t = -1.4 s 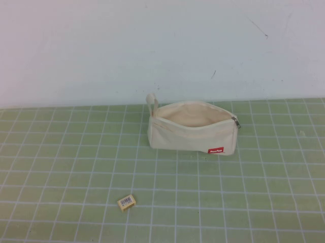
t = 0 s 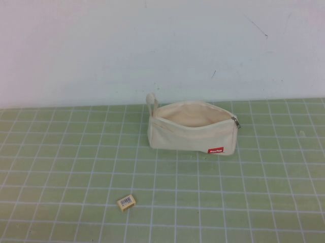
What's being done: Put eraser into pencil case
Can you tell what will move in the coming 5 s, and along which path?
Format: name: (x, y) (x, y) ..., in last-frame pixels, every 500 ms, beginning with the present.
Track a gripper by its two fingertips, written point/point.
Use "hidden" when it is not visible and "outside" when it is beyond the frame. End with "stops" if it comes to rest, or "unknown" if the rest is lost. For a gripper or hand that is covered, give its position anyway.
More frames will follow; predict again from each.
small yellow eraser: (126, 202) (126, 202) (126, 202) (126, 202) (131, 193) (143, 170) (155, 147) (168, 128) (183, 115) hidden hidden
robot's left gripper: outside outside outside (66, 178)/(66, 178) (128, 186)/(132, 189) (124, 193)/(134, 206) (128, 182)/(133, 188) (175, 94)/(182, 97) (184, 101)/(191, 104) (191, 90)/(204, 96) outside

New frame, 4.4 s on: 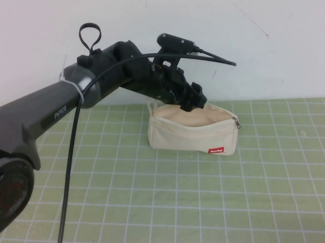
robot's left gripper: (189, 96)/(204, 102) (160, 21)/(161, 21) outside (85, 66)/(85, 66) (77, 149)/(77, 149) (56, 150)/(56, 150) outside outside outside stops

